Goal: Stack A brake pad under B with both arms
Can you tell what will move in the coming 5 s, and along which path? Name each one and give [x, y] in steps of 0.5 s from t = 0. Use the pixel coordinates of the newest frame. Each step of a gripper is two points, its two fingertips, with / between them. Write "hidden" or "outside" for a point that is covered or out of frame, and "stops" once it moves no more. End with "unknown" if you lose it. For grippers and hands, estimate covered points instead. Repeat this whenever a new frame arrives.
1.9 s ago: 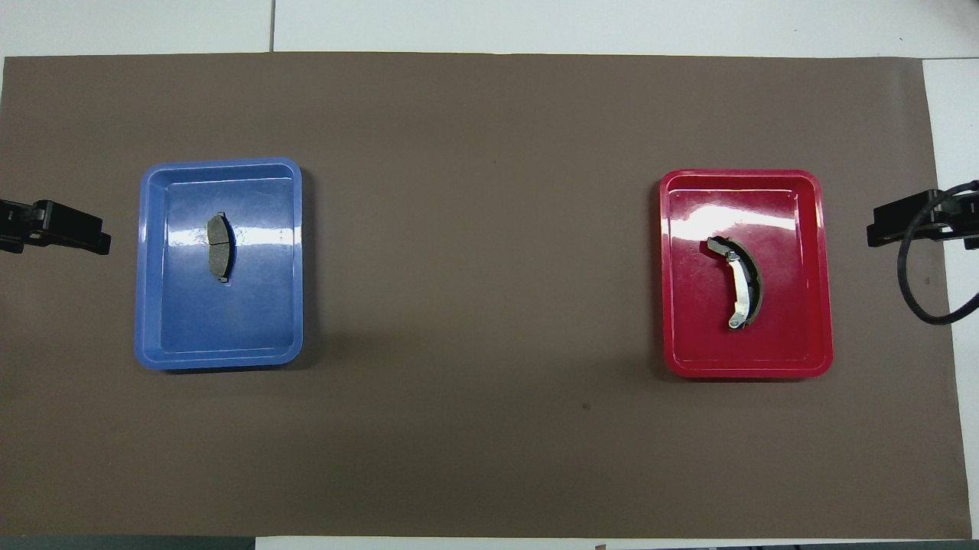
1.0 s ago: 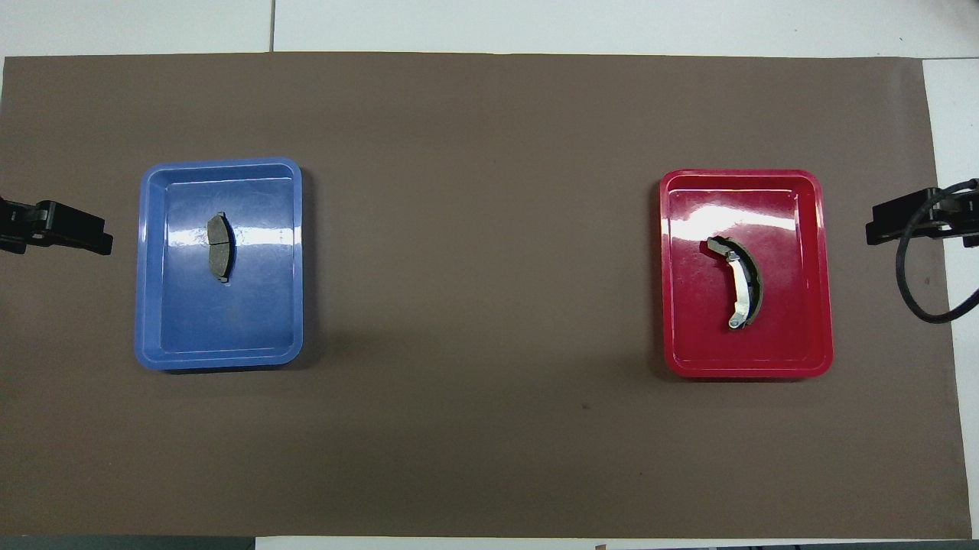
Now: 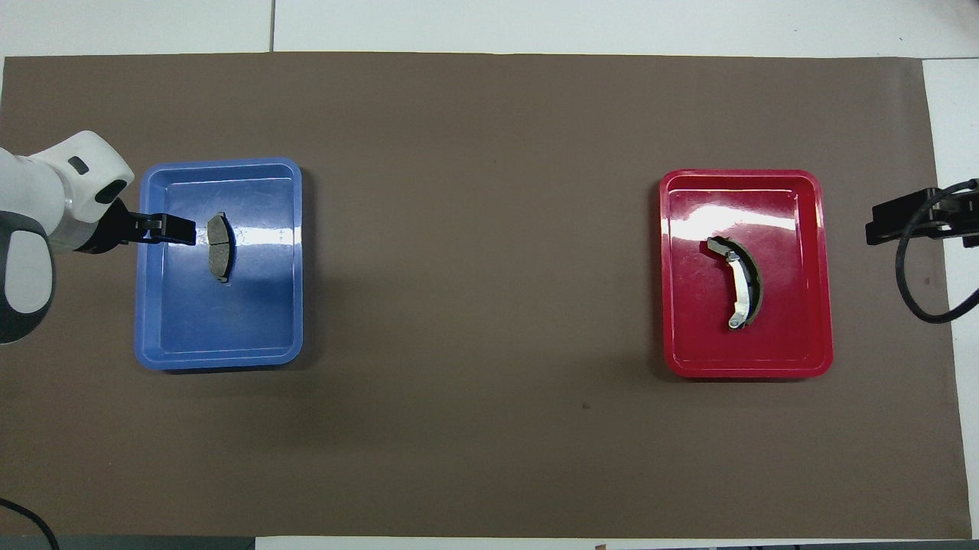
small dark grey brake pad: [220, 247] [220, 247] [220, 247] [220, 247] [218, 237] [242, 229] [366, 240] [456, 260] [467, 260] stops
robot's left gripper: [181, 232]/[117, 232] [223, 236]/[168, 236] [246, 245]/[194, 246] [242, 242]/[192, 246] [227, 240]/[206, 242] [250, 216]/[226, 218] [379, 233]/[356, 235] [470, 256]/[448, 257] [484, 251]/[447, 253] [433, 216]/[377, 222] [259, 190]/[195, 192]
robot's right gripper: [969, 234]/[877, 233] [969, 234]/[877, 233] [969, 234]/[877, 233] [969, 234]/[877, 233] [969, 234]/[877, 233] [969, 234]/[877, 233] [971, 235]/[879, 233] outside/[890, 230] [961, 233]/[877, 229] [885, 234]/[815, 240] [807, 243]/[749, 252]

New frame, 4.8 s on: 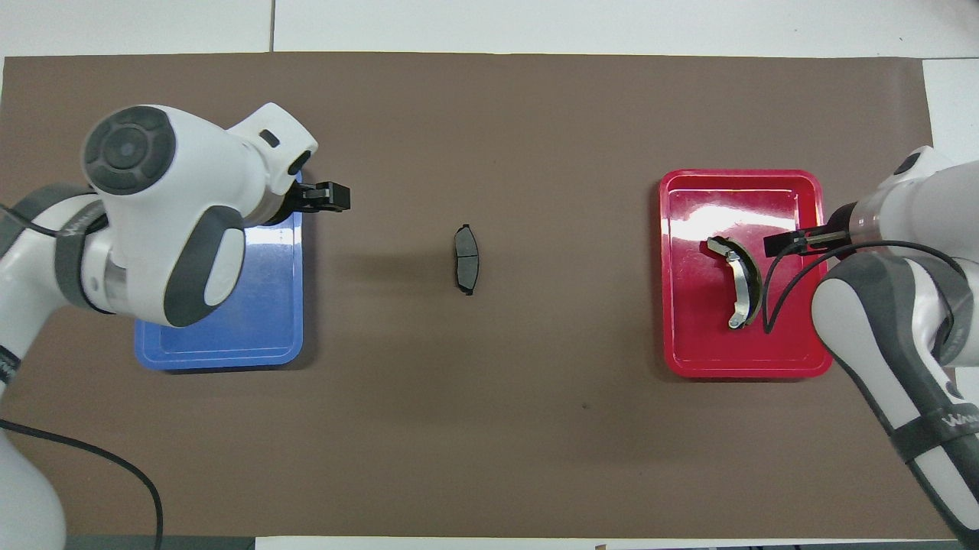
curved silver and black brake shoe: [740, 281] [740, 281] [740, 281] [740, 281] [736, 283] [705, 259] [610, 254] [531, 254] [482, 264] stops
robot's left gripper: [333, 199]/[272, 203] [182, 199]/[114, 200] [148, 200]/[73, 202] [123, 211]/[45, 214] [114, 221]/[34, 225] stops
robot's right gripper: [835, 238]/[773, 246] [788, 251]/[734, 263] [775, 265]/[725, 279] [760, 271]/[723, 282] [753, 272]/[730, 279] [724, 252]/[698, 254] [636, 244]/[610, 246] [554, 247]/[528, 251] [508, 258]/[484, 261] [497, 261]/[473, 264] [499, 259]/[475, 262]

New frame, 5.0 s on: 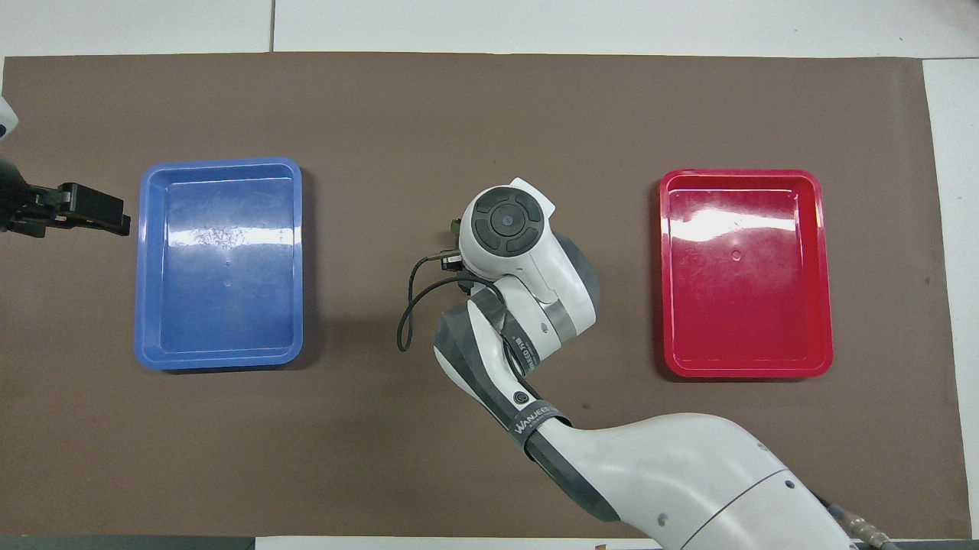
robot's right gripper: [499, 259]/[475, 262] [498, 260]/[474, 263] [497, 260]/[474, 263] [502, 260]/[467, 263] [510, 257]/[457, 261] [571, 216]/[511, 214] [739, 169]/[666, 162] [900, 205]/[815, 198] outside/[901, 228] [977, 242]/[884, 233] outside/[887, 234]

